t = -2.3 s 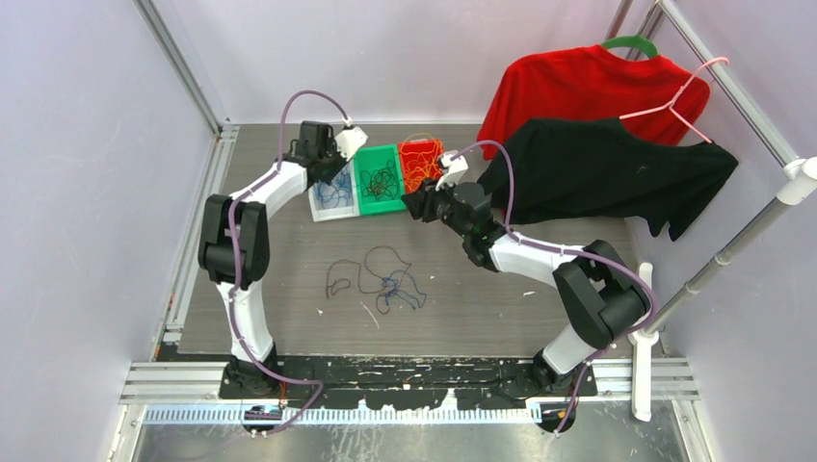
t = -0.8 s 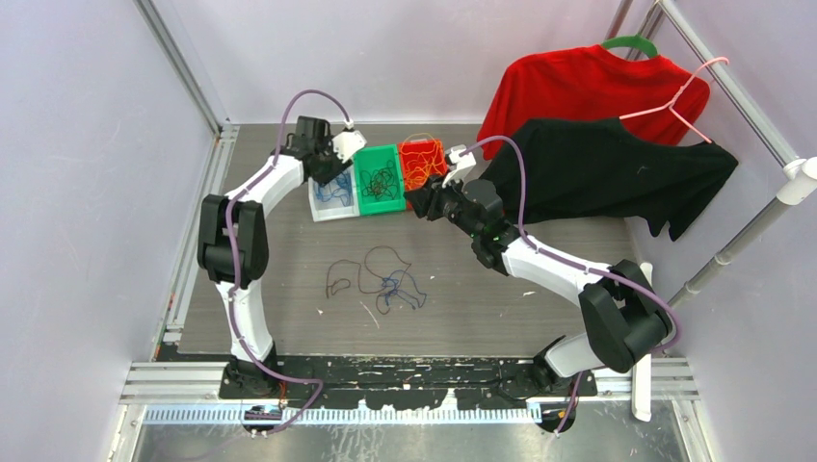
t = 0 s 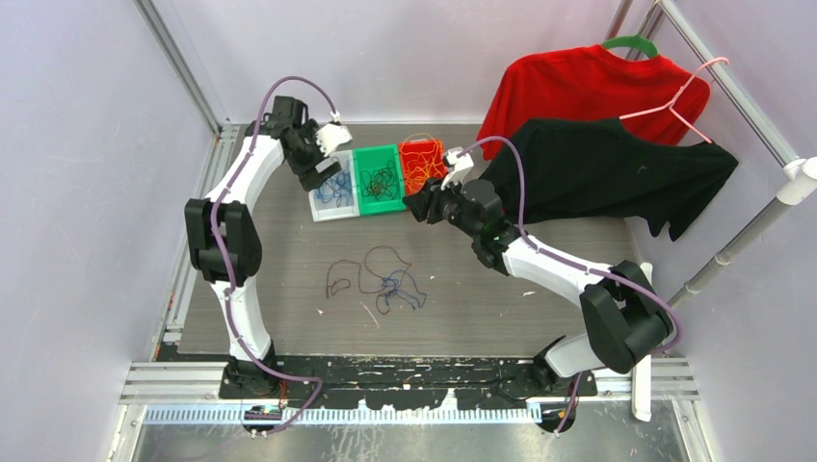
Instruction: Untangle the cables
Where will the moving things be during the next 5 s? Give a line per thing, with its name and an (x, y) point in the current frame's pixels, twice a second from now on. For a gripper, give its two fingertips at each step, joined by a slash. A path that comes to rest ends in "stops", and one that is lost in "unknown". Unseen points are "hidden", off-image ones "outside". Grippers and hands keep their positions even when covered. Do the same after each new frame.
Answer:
blue cable: (397, 291) (397, 291) (397, 291) (397, 291) (397, 291) (397, 291) (397, 289) (400, 279) (384, 268) (365, 261) (352, 264)
brown cable: (369, 274) (369, 274) (369, 274) (369, 274) (369, 274) (369, 274) (369, 274) (369, 274) (363, 274) (353, 273) (340, 273)
robot's left gripper: (305, 157)/(321, 186) (298, 157)/(316, 183) (287, 156)/(309, 176) (338, 176)/(344, 182) (334, 177)/(339, 182) (315, 137)/(341, 158) (301, 131)/(330, 156) (310, 154)/(334, 180) (339, 181)/(348, 212) (362, 220)/(363, 244) (365, 221)/(366, 234)
robot's right gripper: (404, 198)/(415, 194) (367, 181)/(375, 179) (352, 186)/(358, 184) (409, 190)/(413, 190) (417, 212)/(425, 210) (415, 274)/(430, 268) (421, 304)/(432, 301) (426, 281)/(426, 281) (399, 238)/(399, 238) (374, 237)/(374, 237) (368, 244)/(368, 244)

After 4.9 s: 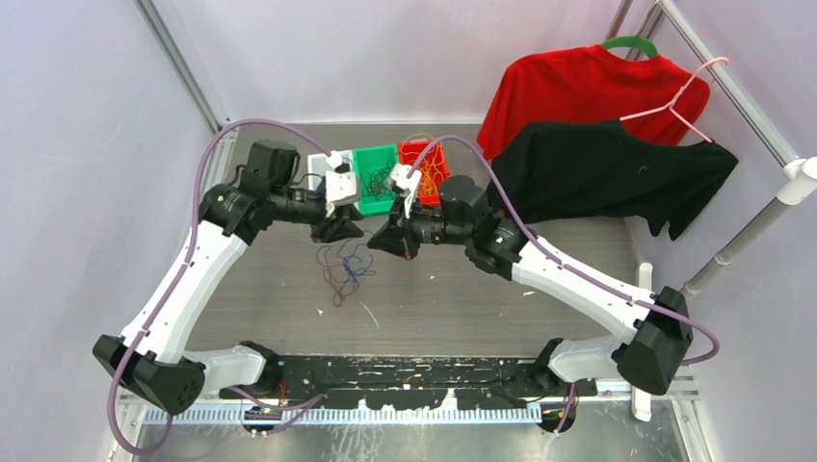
blue cable: (352, 264) (353, 261) (356, 245) (367, 236) (365, 242) (370, 244) (384, 230) (380, 231) (363, 238) (369, 238) (366, 244)
brown cable: (340, 273) (342, 275) (343, 271) (363, 267) (356, 268) (356, 269) (376, 245) (376, 248) (354, 261) (368, 258) (354, 262)
robot's left gripper: (364, 220)/(365, 233) (366, 232)/(367, 238) (368, 217)/(368, 218) (366, 209)/(366, 210) (369, 208)/(369, 209) (374, 200)/(374, 201) (374, 165)/(375, 166) (368, 181)/(369, 183) (366, 186)/(366, 187) stops
robot's right gripper: (368, 243)/(368, 243) (365, 244)/(365, 244) (372, 235)/(380, 225) (393, 204)/(401, 197) (352, 233)/(360, 219) (338, 237)/(347, 225) (358, 254)/(369, 244) (388, 233)/(405, 221) (391, 224)/(409, 209) (371, 221)/(380, 202) (347, 231)/(349, 215)

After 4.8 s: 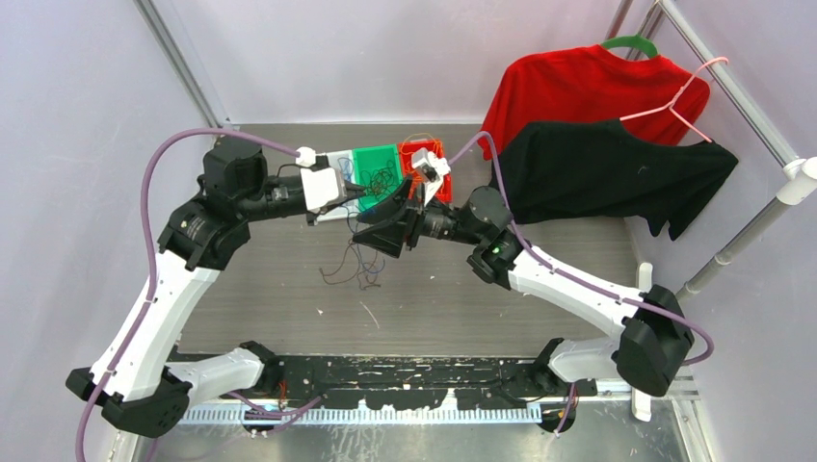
blue cable: (364, 245) (370, 243) (363, 225) (360, 212) (364, 218) (367, 224) (364, 224) (364, 222) (366, 223) (368, 221) (366, 206)
brown cable: (354, 264) (355, 258) (351, 234) (346, 233) (349, 243) (352, 243) (352, 247) (353, 248) (356, 252) (353, 249) (361, 237)
robot's left gripper: (367, 190)/(367, 192) (368, 185)/(368, 187) (362, 160)/(363, 162) (356, 151)/(356, 152) (356, 160)/(356, 162) (357, 161)/(357, 163) (356, 160)/(356, 162) (361, 168)/(361, 169) (362, 166)/(363, 167) (363, 160)/(363, 161) (354, 139)/(355, 141)
robot's right gripper: (354, 234)/(357, 216) (340, 231)/(341, 223) (362, 254)/(365, 248) (382, 258)/(388, 252) (376, 237)/(390, 221) (367, 221)/(367, 221) (377, 241)/(388, 229) (379, 229)/(388, 216) (360, 239)/(370, 227) (346, 239)/(352, 230) (365, 236)/(365, 236)

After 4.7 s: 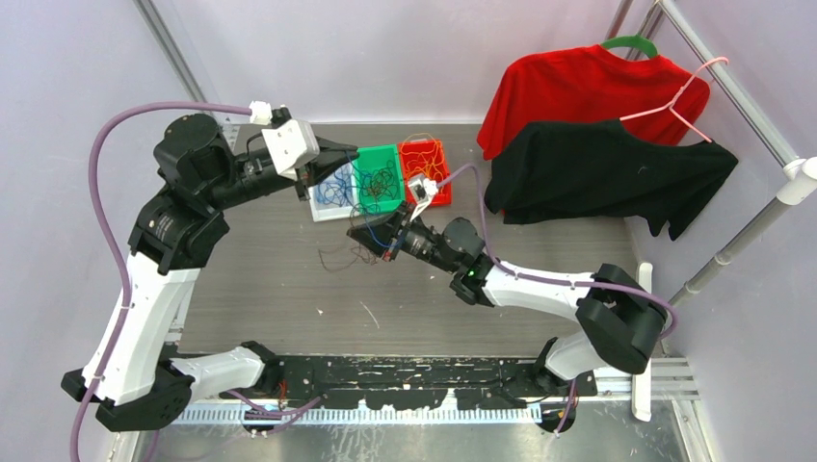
blue cable: (369, 217) (363, 195) (359, 178) (359, 170) (355, 180) (347, 208) (353, 232) (351, 232) (357, 231) (356, 213) (351, 217)
brown cable: (350, 244) (371, 230) (389, 221) (394, 220) (390, 231) (376, 256) (367, 275) (356, 265) (380, 269) (369, 256) (364, 264)
robot's left gripper: (359, 150)/(360, 151) (350, 130)/(350, 132) (338, 108)/(339, 110) (313, 83)/(314, 84) (303, 51)/(305, 52) (344, 150)/(344, 152) (358, 168)/(358, 169) (358, 169)/(358, 171) (358, 169)/(358, 171) (358, 167)/(359, 168) (345, 159)/(345, 161)
robot's right gripper: (348, 230)/(349, 229) (388, 244)/(388, 244) (422, 263)/(422, 263) (434, 273)/(434, 273) (435, 268)/(435, 268) (397, 249)/(411, 245) (381, 224)/(389, 218) (376, 222)/(380, 216) (359, 244)/(362, 234) (345, 224)/(349, 219) (359, 232)/(365, 229)

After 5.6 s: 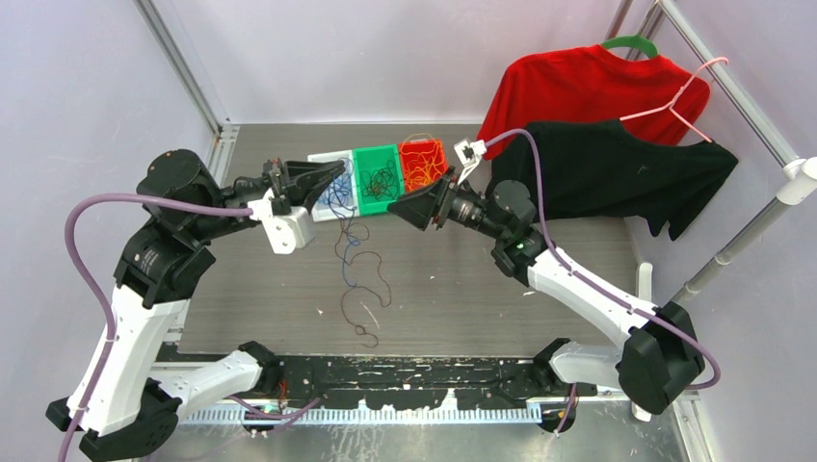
blue cable: (345, 234) (354, 218) (355, 205) (352, 184) (331, 151) (315, 112) (326, 139) (332, 162) (335, 179) (336, 189) (335, 190)
brown cable: (361, 285) (362, 286) (363, 288) (360, 284) (370, 289) (392, 295) (402, 295) (408, 295) (410, 297) (403, 299) (391, 304)
robot's left gripper: (346, 164)/(346, 166) (350, 158)/(351, 160) (343, 132)/(344, 133) (334, 116)/(335, 117) (304, 78)/(305, 80) (255, 26)/(257, 27) (293, 71)/(295, 72) (321, 121)/(322, 122) (330, 133)/(330, 134) (326, 156)/(327, 157) (312, 165)/(336, 186)
robot's right gripper: (387, 207)/(395, 200) (360, 245)/(366, 233) (342, 248)/(344, 237) (333, 245)/(334, 240) (367, 246)/(367, 246) (399, 258)/(399, 258) (409, 258)/(409, 258) (415, 250)/(415, 250) (420, 254)/(420, 254) (419, 258)/(420, 258) (396, 293)/(408, 284)

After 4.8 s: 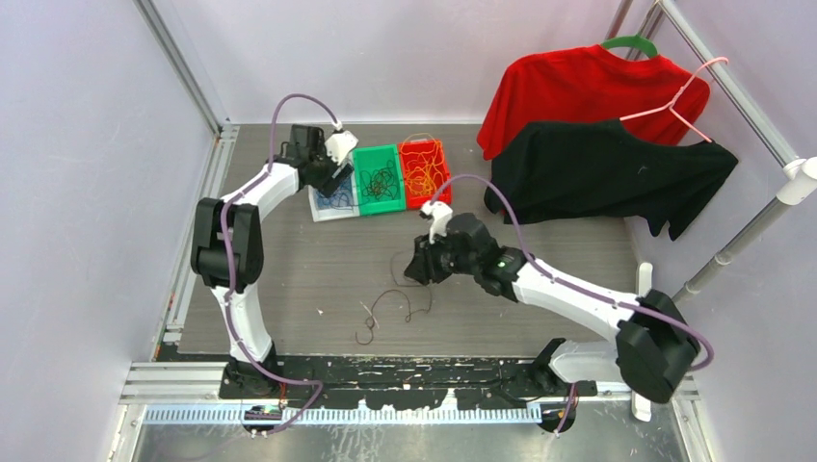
brown cable: (393, 301) (388, 307) (386, 299) (400, 236) (381, 155) (372, 74) (374, 76) (369, 74) (369, 82) (377, 136) (385, 192)
robot's left gripper: (315, 168)/(334, 186) (305, 155)/(331, 176) (262, 144)/(294, 160) (241, 160)/(274, 170) (244, 161)/(272, 169) (246, 161)/(270, 168) (243, 159)/(268, 167) stops
robot's right gripper: (406, 273)/(414, 268) (396, 308)/(408, 296) (398, 281)/(398, 281) (387, 163)/(387, 163) (367, 103)/(367, 103) (385, 33)/(385, 33) (381, 39)/(381, 39) (378, 26)/(378, 26) (374, 61)/(374, 61) (386, 118)/(386, 118) (379, 167)/(379, 167)

